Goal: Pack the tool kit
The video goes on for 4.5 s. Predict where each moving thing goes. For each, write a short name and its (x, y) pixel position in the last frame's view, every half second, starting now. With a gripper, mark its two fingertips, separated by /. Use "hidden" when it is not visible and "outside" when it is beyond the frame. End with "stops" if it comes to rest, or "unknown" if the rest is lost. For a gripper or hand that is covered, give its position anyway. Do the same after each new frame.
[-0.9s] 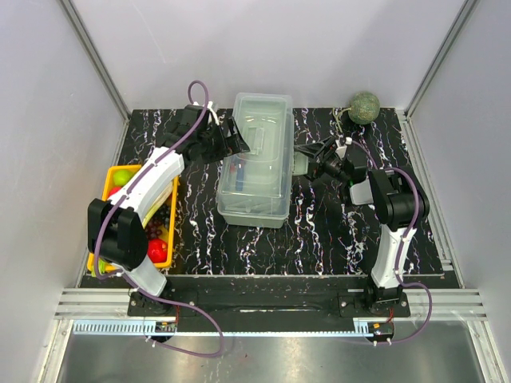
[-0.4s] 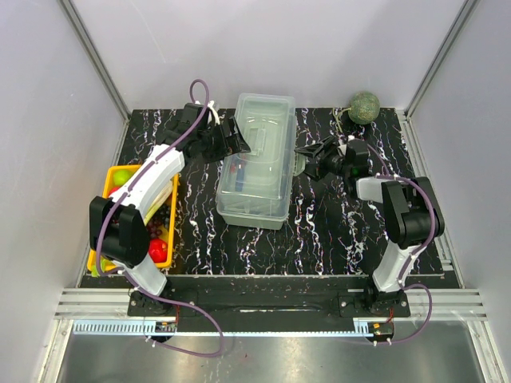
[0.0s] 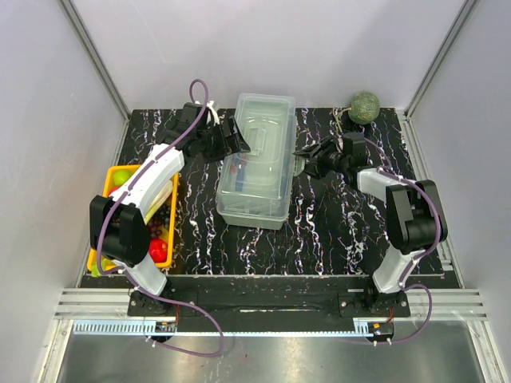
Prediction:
robot's left gripper: (228, 158)/(250, 150) (229, 158)/(250, 150) (228, 157)/(250, 150) (228, 157)/(250, 151) (229, 158)/(250, 152) (233, 158)/(250, 151) (230, 156)/(250, 149) (197, 147)/(222, 140) (176, 186)/(202, 182) (155, 205)/(184, 199)
robot's right gripper: (294, 154)/(298, 166) (294, 147)/(297, 157) (297, 149)/(299, 153) (324, 156)/(324, 156) (299, 171)/(299, 171) (293, 170)/(293, 170) (298, 170)/(298, 170) (339, 156)/(362, 168) (391, 166)/(417, 185) (413, 189)/(441, 210)

